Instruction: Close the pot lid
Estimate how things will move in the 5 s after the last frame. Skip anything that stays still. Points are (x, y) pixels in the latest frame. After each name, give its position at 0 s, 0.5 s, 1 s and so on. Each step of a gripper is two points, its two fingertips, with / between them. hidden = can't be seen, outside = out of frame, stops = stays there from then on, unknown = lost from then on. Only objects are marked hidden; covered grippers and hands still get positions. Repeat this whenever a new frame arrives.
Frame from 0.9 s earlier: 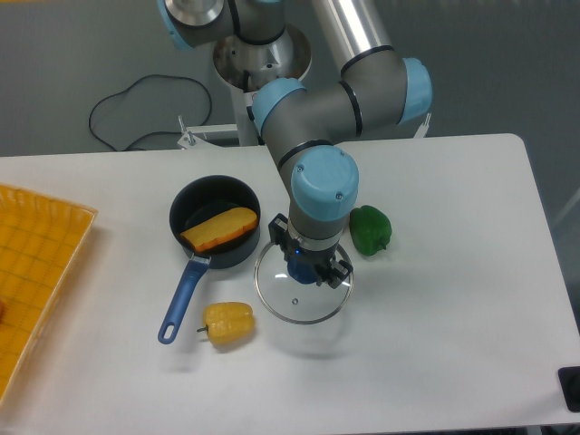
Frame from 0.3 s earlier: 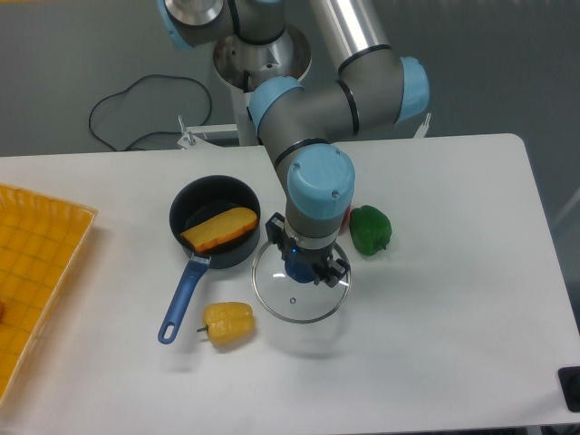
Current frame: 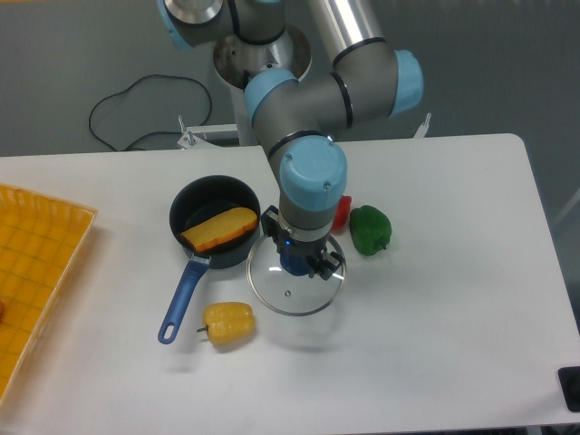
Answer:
glass lid with blue knob: (295, 274) (266, 259) (242, 233) (222, 211) (217, 213) (217, 212) (215, 211) stops
gripper: (310, 271)/(296, 261) (272, 255)/(259, 244) (248, 229)/(237, 218) (225, 207)/(214, 195) (223, 209)/(213, 198) (223, 211)/(214, 199) (217, 208)/(207, 196) stops

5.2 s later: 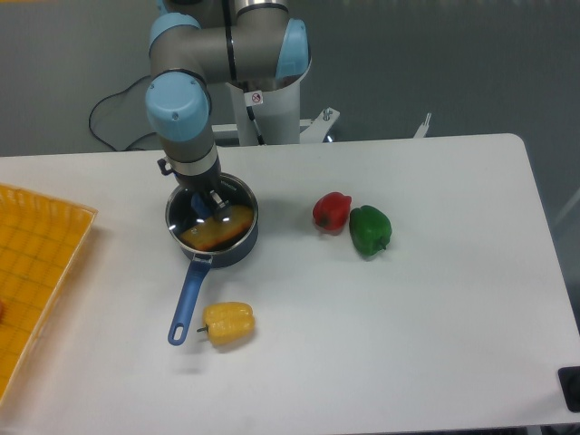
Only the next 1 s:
gripper: (216, 212)/(205, 198) (225, 223)/(199, 187) (241, 235)/(211, 199)

